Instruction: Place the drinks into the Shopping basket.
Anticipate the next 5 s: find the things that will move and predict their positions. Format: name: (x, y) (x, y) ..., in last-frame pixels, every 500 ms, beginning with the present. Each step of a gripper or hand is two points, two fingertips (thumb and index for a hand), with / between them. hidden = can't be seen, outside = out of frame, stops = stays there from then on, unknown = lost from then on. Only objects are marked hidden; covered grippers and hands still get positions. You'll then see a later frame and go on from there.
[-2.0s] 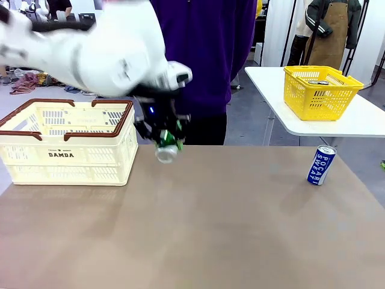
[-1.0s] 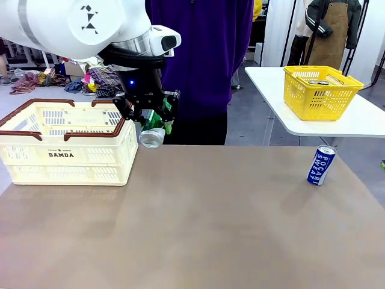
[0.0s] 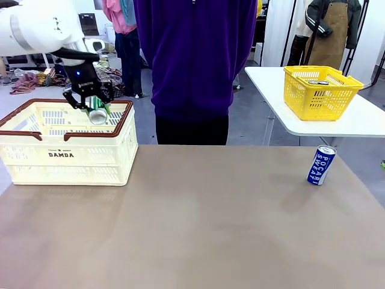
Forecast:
green soda can: (98, 111) (99, 119) (100, 125) (100, 138) (99, 149) (101, 151) (105, 154) stops
robot's left gripper: (108, 112)/(91, 116) (109, 121)/(93, 124) (111, 130)/(95, 131) (110, 141)/(96, 141) (108, 149)/(93, 149) (111, 146)/(92, 146) (112, 140)/(89, 140) (96, 91)/(75, 98) (37, 52)/(43, 81) outside/(0, 105) outside/(1, 105)

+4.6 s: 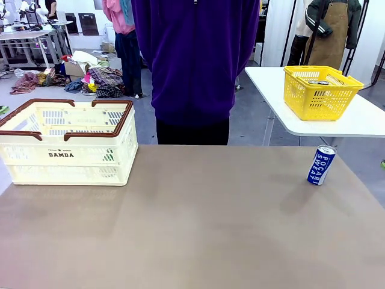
robot's right gripper: (383, 166)/outside (383, 166)/outside (383, 166)/outside (383, 166)/outside (383, 166)/outside (352, 149)/(336, 117) outside/(354, 151) outside/(356, 151) (366, 148)/(337, 146) (346, 146)/(319, 144) (339, 149)/(312, 147)

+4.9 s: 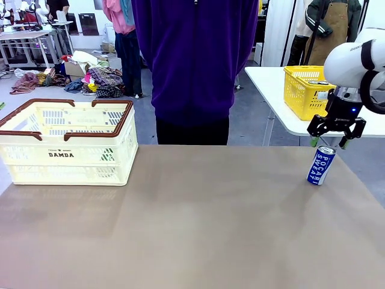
blue Pocari Sweat can: (321, 166) (322, 166) (322, 167) (322, 167) (328, 159) (350, 143) (355, 132) (341, 128) (253, 133) (182, 158) (177, 176)
hand on the left: outside outside outside outside outside outside outside outside outside (155, 122)/(152, 125) (160, 135)/(155, 138)
hand on the right: outside outside outside outside outside outside outside outside outside (229, 122)/(233, 124) (228, 130)/(232, 132)
robot's right gripper: (339, 148)/(313, 146) (337, 157)/(310, 154) (335, 157)/(311, 154) (331, 162)/(315, 160) (330, 161)/(314, 158) (367, 131)/(347, 126) (378, 135)/(356, 129) (355, 126)/(335, 121) (251, 117)/(233, 115) (187, 153)/(169, 153) (185, 170)/(168, 172)

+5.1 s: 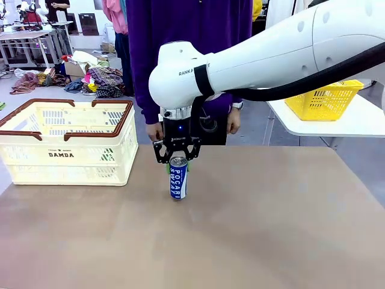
green soda can: hidden hidden (311, 95) (311, 87) (305, 60) (275, 89) (249, 126) (215, 162) (151, 211) (136, 222) (135, 225)
hand on the left: (161, 138)/(156, 141) outside (183, 140)/(179, 144) (179, 140)/(175, 143) (170, 139)/(165, 142) (161, 137)/(157, 140) (152, 135)/(150, 137) (152, 131)/(149, 133) (155, 120)/(152, 122) (157, 121)/(155, 123) (159, 126)/(157, 128)
hand on the right: (228, 132)/(232, 134) (235, 113)/(238, 115) outside (308, 78)/(315, 77) (295, 58)/(306, 55) (271, 82)/(280, 86) (243, 120)/(255, 131) (208, 153)/(224, 169) (153, 203)/(153, 222) (166, 184)/(166, 199) (195, 149)/(199, 157)
robot's left gripper: outside/(3, 105) outside/(3, 105) outside/(2, 105) outside/(2, 106) outside/(3, 106) outside/(3, 106) outside/(3, 106) outside/(12, 104) (128, 52)/(115, 87) outside outside
robot's right gripper: (186, 170)/(169, 172) (186, 170)/(165, 173) (191, 151)/(162, 154) (257, 97)/(226, 82) outside/(375, 104) outside outside stops

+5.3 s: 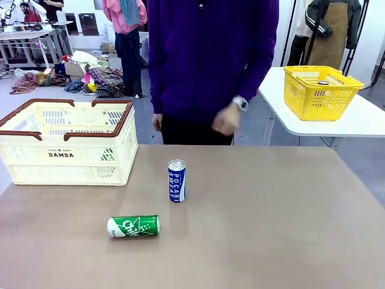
hand on the left: (160, 128)/(159, 131) (166, 131)/(165, 134) (163, 131)/(160, 133) (157, 129)/(154, 132) (155, 129)/(153, 131) (153, 128)/(150, 131) (152, 129)/(150, 131) (153, 130)/(150, 132) (154, 131)/(151, 133) stops
hand on the right: (213, 127)/(219, 132) (230, 137)/(234, 140) (236, 139)/(239, 141) (229, 136)/(232, 138) (223, 133)/(226, 136) (220, 133)/(224, 136) stops
robot's left gripper: outside (38, 65)/(25, 99) (146, 93)/(119, 108) (181, 136)/(150, 136) (181, 134)/(150, 135) (185, 145)/(154, 145) (189, 164)/(160, 164) (195, 175)/(167, 174) (194, 176)/(167, 176) (189, 180)/(169, 180) (187, 180)/(170, 180)

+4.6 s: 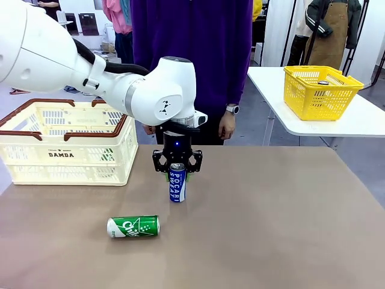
blue Pocari Sweat can: (177, 182) (177, 181) (161, 122) (105, 92) (57, 113) (49, 114) (49, 114) (47, 99) (57, 111) (67, 129) (73, 141)
robot's left gripper: (188, 180)/(169, 180) (187, 180)/(170, 179) (172, 121)/(152, 120) (108, 68)/(89, 66) (65, 111)/(46, 110) (59, 111)/(39, 112) (59, 112)/(39, 112) (56, 92)/(37, 92) (65, 110)/(49, 110) (74, 128)/(59, 128) (80, 141)/(65, 142)

